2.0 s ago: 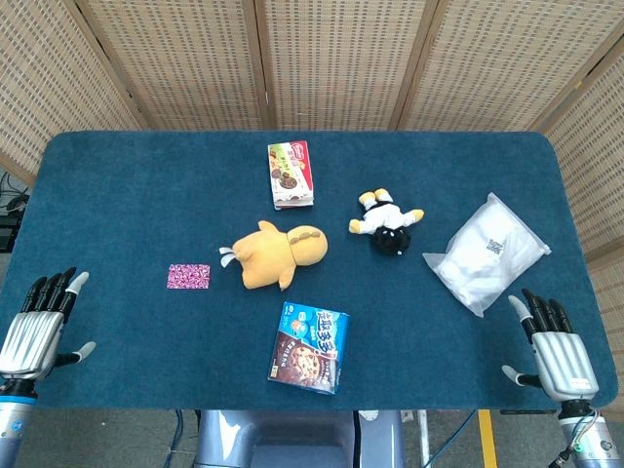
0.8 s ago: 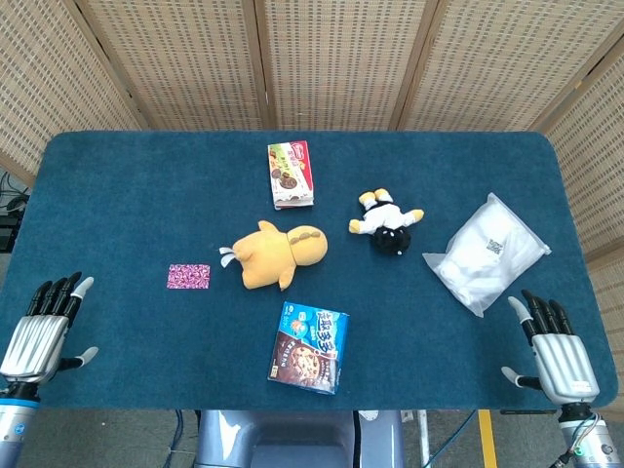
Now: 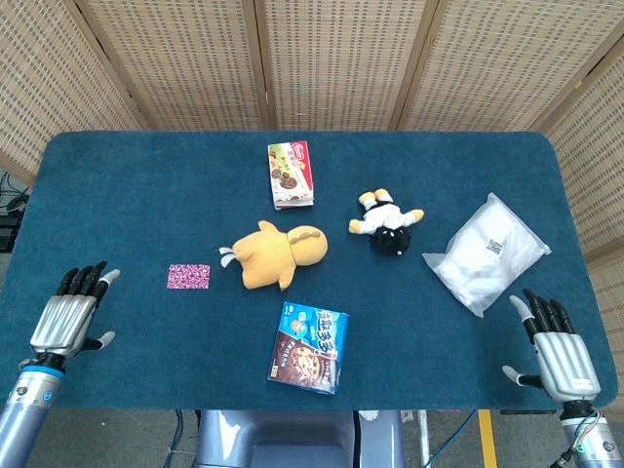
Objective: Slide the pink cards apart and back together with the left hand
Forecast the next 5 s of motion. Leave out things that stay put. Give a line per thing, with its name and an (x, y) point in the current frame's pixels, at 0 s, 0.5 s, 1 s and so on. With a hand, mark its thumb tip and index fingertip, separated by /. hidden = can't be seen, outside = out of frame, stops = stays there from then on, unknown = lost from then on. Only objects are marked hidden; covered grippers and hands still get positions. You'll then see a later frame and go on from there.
pink patterned card: (188, 276) (188, 276) (188, 276) (188, 276) (188, 276) (185, 276) (166, 276) (139, 281) (120, 285) stops
left robot hand: (113, 333)/(119, 271) (137, 322)/(145, 270) (151, 302)/(164, 268) (169, 302)/(176, 274) (178, 307)/(185, 280) (181, 309)/(190, 278) (162, 307)/(170, 276) (138, 310)/(145, 279) (127, 308)/(134, 275) (157, 305)/(166, 270) (172, 303)/(179, 273)

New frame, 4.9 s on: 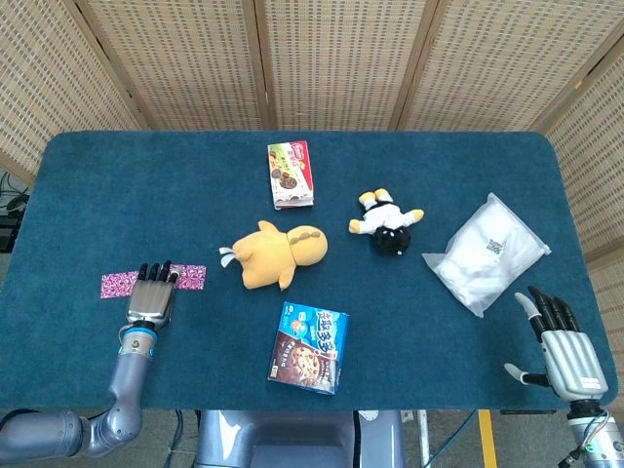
pink patterned card: (178, 276) (178, 279) (173, 289) (171, 303) stops
left robot hand: (171, 302)/(178, 272) (173, 308)/(180, 276) (168, 320)/(178, 287) (164, 338)/(175, 301) (165, 335)/(176, 294) (158, 319)/(162, 260) (165, 295)/(166, 251) (176, 294)/(178, 253) (177, 293)/(179, 254) (177, 293)/(179, 257) (178, 294)/(180, 259)

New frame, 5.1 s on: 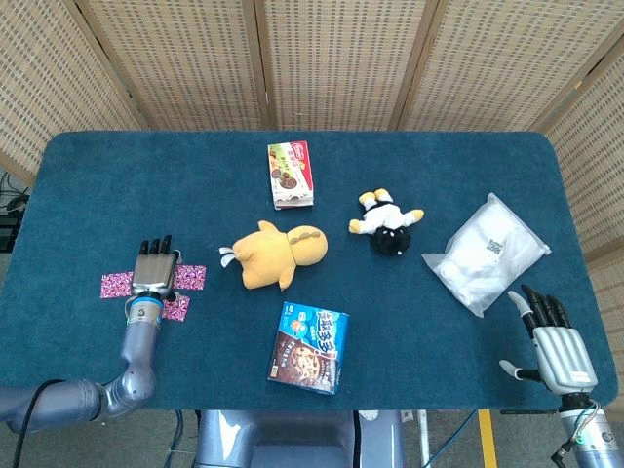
pink patterned card: (186, 277) (186, 277) (186, 277) (186, 277) (186, 277) (186, 277) (186, 277) (185, 278) (175, 274) (153, 271) (126, 280)
left robot hand: (178, 294)/(180, 259) (180, 292)/(182, 258) (181, 292)/(184, 259) (182, 292)/(185, 259) (182, 292)/(185, 260) (182, 292)/(184, 261) (181, 291)/(184, 262) (181, 291)/(183, 262) (170, 287)/(172, 259) (148, 285)/(148, 257) (121, 293)/(120, 266)

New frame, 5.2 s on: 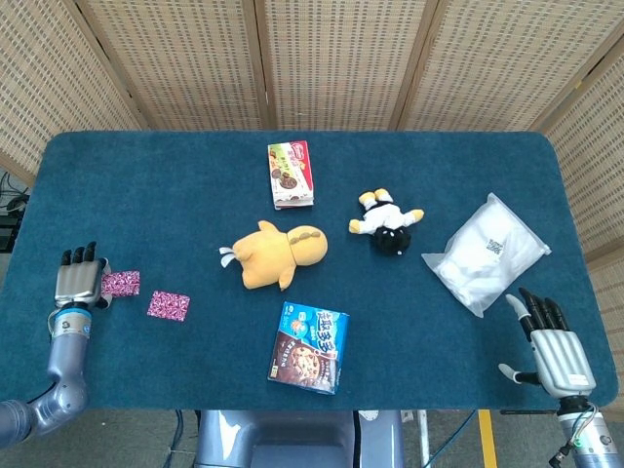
left robot hand: (110, 296)/(108, 270) (110, 295)/(109, 270) (106, 295)/(103, 270) (110, 296)/(107, 270) (109, 296)/(106, 271) (110, 296)/(106, 268) (117, 296)/(113, 264) (135, 308)/(135, 272) (149, 318)/(153, 281) (155, 322)/(163, 285) (161, 322)/(171, 287)

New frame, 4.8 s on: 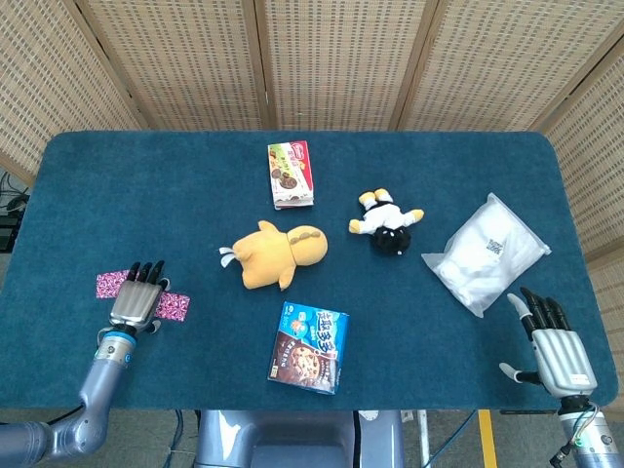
pink patterned card: (169, 306) (169, 306) (169, 306) (169, 306) (169, 306) (168, 307) (165, 305) (153, 297) (129, 284) (115, 283) (117, 283)
left robot hand: (159, 323)/(168, 287) (164, 321)/(174, 287) (165, 320)/(175, 288) (166, 321)/(173, 291) (166, 321)/(172, 292) (164, 321)/(171, 292) (161, 319)/(169, 290) (149, 311)/(155, 282) (124, 299)/(126, 271) (106, 296)/(104, 268) (109, 296)/(106, 269)

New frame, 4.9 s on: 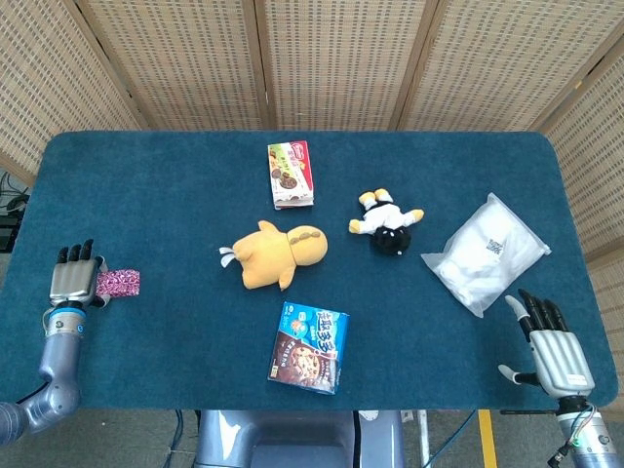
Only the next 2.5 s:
left robot hand: (108, 296)/(105, 269) (112, 296)/(109, 268) (113, 295)/(110, 267) (115, 297)/(112, 265) (122, 306)/(119, 256) (126, 311)/(124, 251)

